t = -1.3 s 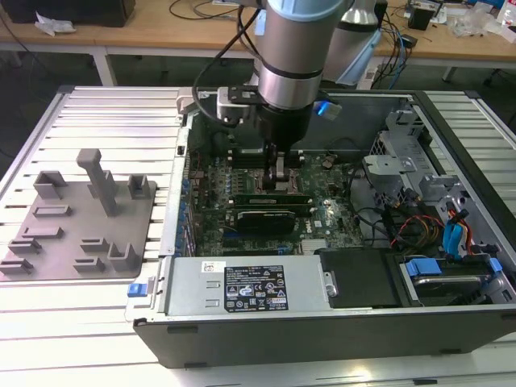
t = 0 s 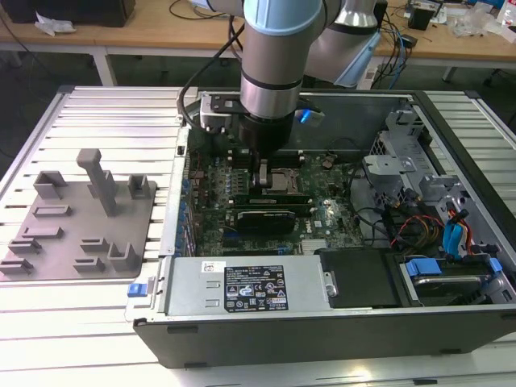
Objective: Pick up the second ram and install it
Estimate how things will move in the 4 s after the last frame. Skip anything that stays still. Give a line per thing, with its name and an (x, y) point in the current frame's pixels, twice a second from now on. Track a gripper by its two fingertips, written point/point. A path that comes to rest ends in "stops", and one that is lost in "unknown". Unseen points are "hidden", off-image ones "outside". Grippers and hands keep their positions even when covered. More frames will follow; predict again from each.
gripper: (254, 198)/(254, 198) (255, 199)/(255, 199) (255, 200)/(255, 200) (255, 201)/(255, 201) (255, 201)/(255, 201) (255, 201)/(255, 201) (255, 197)/(255, 197) (255, 194)/(255, 194) (265, 193)/(265, 193)

